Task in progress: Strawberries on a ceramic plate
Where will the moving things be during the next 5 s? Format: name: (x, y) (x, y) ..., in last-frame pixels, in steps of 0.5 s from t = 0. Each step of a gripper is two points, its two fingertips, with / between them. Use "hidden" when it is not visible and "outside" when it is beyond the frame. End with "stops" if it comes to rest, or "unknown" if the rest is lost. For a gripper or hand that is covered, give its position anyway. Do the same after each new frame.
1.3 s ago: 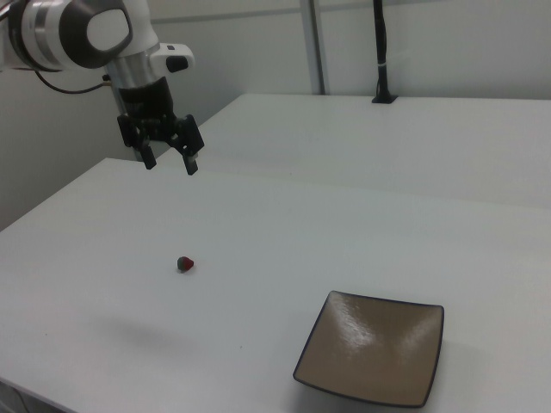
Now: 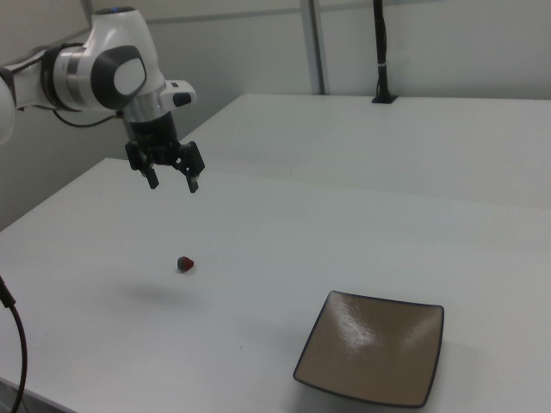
red strawberry: (185, 264) (185, 264) (185, 264) (185, 264) (185, 264) (185, 262) (186, 241) (193, 224) (218, 216) (243, 209) (272, 214)
gripper: (194, 191)/(157, 188) (193, 210)/(157, 208) (194, 229)/(160, 226) (202, 248)/(169, 246) (205, 262)/(171, 261) (197, 268)/(176, 267) (193, 261)/(182, 260) (199, 218)/(186, 218) (200, 190)/(187, 189) (225, 188)/(210, 187) (288, 219)/(271, 218)

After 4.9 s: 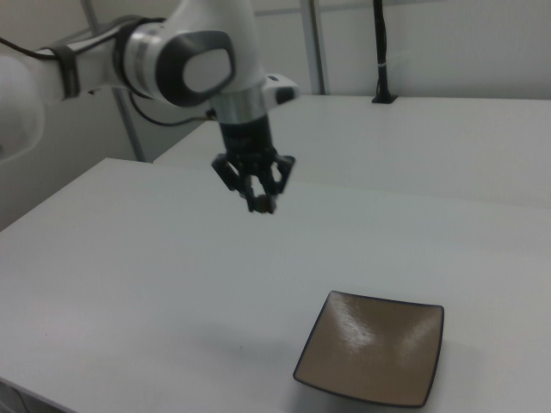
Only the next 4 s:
red strawberry: (263, 204) (305, 250) (344, 294) (361, 329) (371, 343) stops
gripper: (271, 211)/(255, 209) (334, 252)/(317, 252) (354, 302)/(336, 303) (374, 341)/(355, 342) (381, 350)/(361, 350) (396, 319)/(343, 318) (337, 241)/(280, 236) (250, 187)/(205, 177) (196, 168)/(156, 161)

